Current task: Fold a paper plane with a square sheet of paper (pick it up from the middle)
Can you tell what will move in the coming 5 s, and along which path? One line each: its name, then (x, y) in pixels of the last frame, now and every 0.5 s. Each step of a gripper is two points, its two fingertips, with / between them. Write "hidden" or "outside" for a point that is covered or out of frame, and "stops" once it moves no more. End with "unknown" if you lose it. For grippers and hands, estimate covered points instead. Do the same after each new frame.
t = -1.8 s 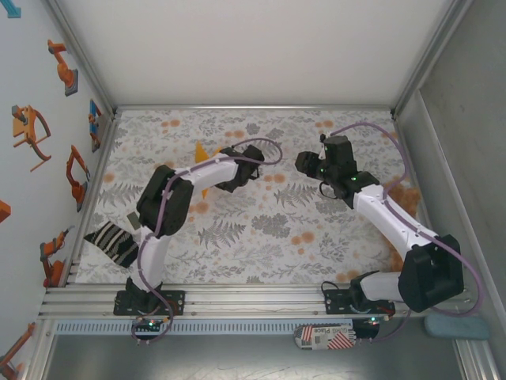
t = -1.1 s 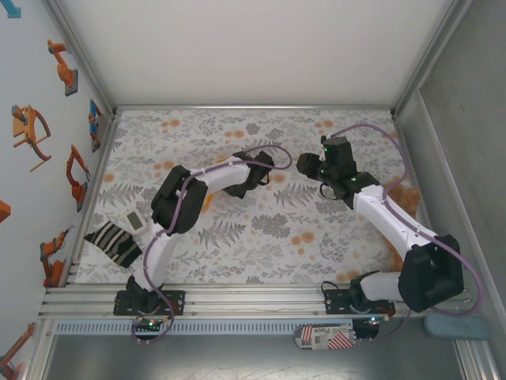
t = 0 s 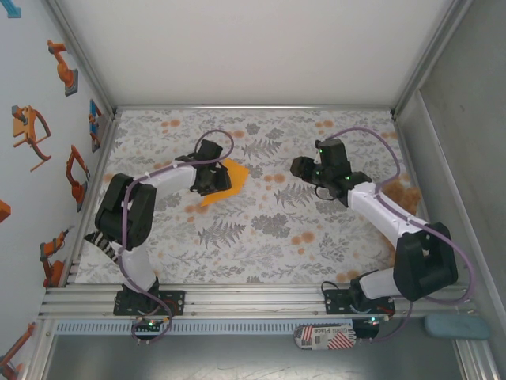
folded orange paper: (226, 180) (242, 184) (252, 186) (252, 188) (251, 188) (247, 187) (247, 187) (248, 187) (248, 187) (255, 184) (265, 182)
robot's left gripper: (214, 188)/(227, 186) (221, 191)/(233, 187) (240, 198)/(251, 194) (238, 199)/(247, 195) (238, 191)/(247, 187) (237, 195)/(245, 191) (236, 195)/(244, 191) (237, 195)/(245, 191) (237, 195)/(245, 191) (230, 184)/(242, 181) (247, 189)/(261, 196)
robot's right gripper: (294, 166)/(304, 170) (289, 172)/(298, 177) (275, 190)/(282, 196) (265, 199)/(271, 205) (264, 197)/(269, 203) (262, 196)/(268, 201) (260, 193)/(265, 198) (258, 188)/(263, 194) (255, 185)/(258, 188) (261, 184)/(261, 184) (273, 185)/(273, 185)

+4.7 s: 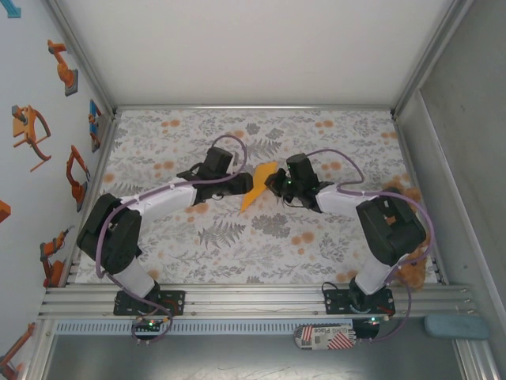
folded orange paper: (259, 182) (268, 182) (269, 183) (269, 183) (270, 185) (271, 187) (271, 189) stops
robot's left gripper: (236, 183)/(250, 183) (254, 192)/(267, 202) (258, 194)/(265, 202) (260, 197)/(264, 201) (261, 199)/(263, 201) (263, 204)/(264, 205) (265, 202)/(265, 202) stops
robot's right gripper: (266, 182)/(266, 183) (274, 183)/(274, 183) (275, 184)/(275, 184) (275, 185)/(275, 186) (275, 182)/(281, 192) (287, 174)/(297, 187) (291, 176)/(302, 187) (286, 188)/(298, 196) (277, 189)/(289, 194) (274, 190)/(287, 195) (273, 190)/(287, 195)

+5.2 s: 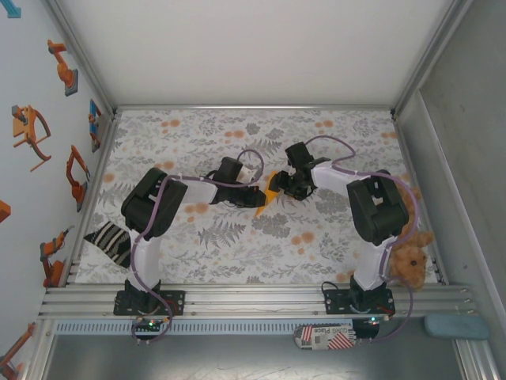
robot's left gripper: (267, 205)/(267, 205) (266, 204)/(266, 204) (266, 204)/(267, 204) (266, 204)/(266, 204) (266, 204)/(266, 204) (266, 203)/(266, 203) (265, 204)/(266, 203) (265, 204)/(266, 203) (265, 203)/(267, 203) (256, 208)/(258, 207) (264, 199)/(265, 199)
robot's right gripper: (273, 190)/(287, 195) (274, 192)/(286, 195) (274, 192)/(287, 195) (272, 191)/(287, 195) (273, 184)/(280, 187) (266, 186)/(269, 188) stops

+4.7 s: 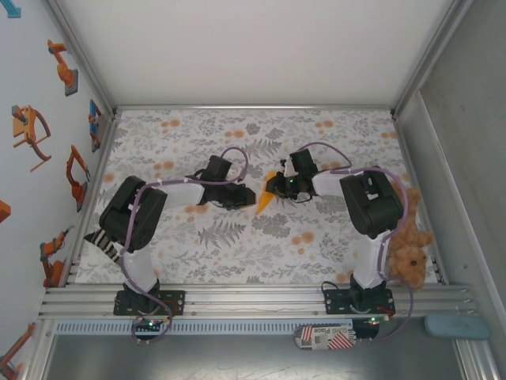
robot's left gripper: (254, 204)/(257, 203) (268, 200)/(268, 200) (268, 203)/(268, 203) (269, 204)/(269, 204) (268, 205)/(269, 205) (267, 208)/(267, 208) (266, 208)/(266, 208) (265, 208)/(265, 208) (265, 208)/(265, 208) (265, 208)/(266, 208) (267, 204)/(267, 204)

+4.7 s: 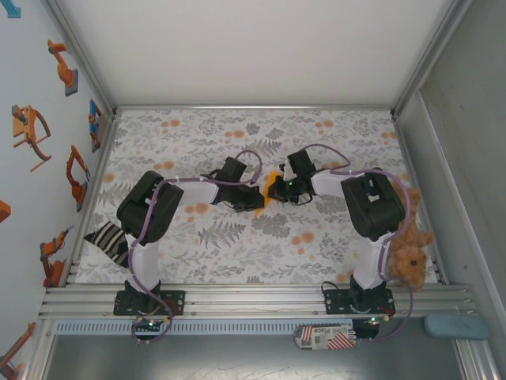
robot's left gripper: (265, 207)/(266, 207) (264, 207)/(264, 207) (259, 213)/(259, 213) (256, 211)/(256, 211) (264, 211)/(264, 211) (253, 222)/(253, 222) (262, 209)/(262, 209) (262, 211)/(262, 211) (262, 211)/(262, 211) (262, 211)/(262, 211) (268, 200)/(268, 200)
robot's right gripper: (268, 196)/(268, 196) (268, 196)/(268, 196) (268, 196)/(269, 196) (269, 196)/(269, 196) (268, 196)/(269, 196) (268, 196)/(268, 196) (265, 202)/(265, 202) (268, 196)/(268, 196) (275, 191)/(275, 191) stops

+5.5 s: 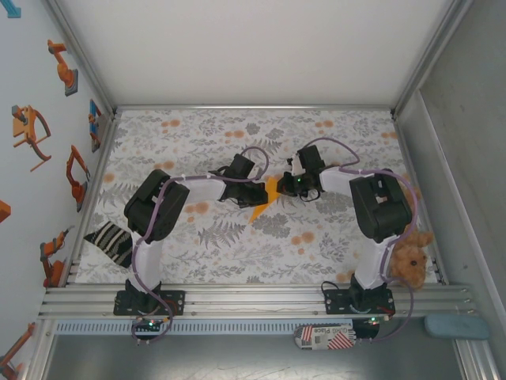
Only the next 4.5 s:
folded orange paper: (267, 196) (267, 196) (268, 196) (267, 196) (267, 196) (267, 196) (266, 197) (264, 195) (245, 186) (242, 189)
robot's left gripper: (268, 203)/(268, 203) (268, 203)/(268, 203) (267, 203)/(267, 203) (263, 195)/(270, 194) (203, 183)/(227, 178) (184, 189)/(209, 185) (183, 191)/(208, 187) (182, 192)/(207, 187) (174, 195)/(198, 185) (183, 194)/(204, 182)
robot's right gripper: (277, 190)/(277, 190) (271, 193)/(271, 193) (285, 186)/(286, 186) (299, 170)/(300, 171) (271, 188)/(286, 193) (266, 189)/(275, 193) (270, 192)/(277, 195) (271, 194)/(272, 194) (254, 182)/(254, 182) (247, 184)/(247, 184)

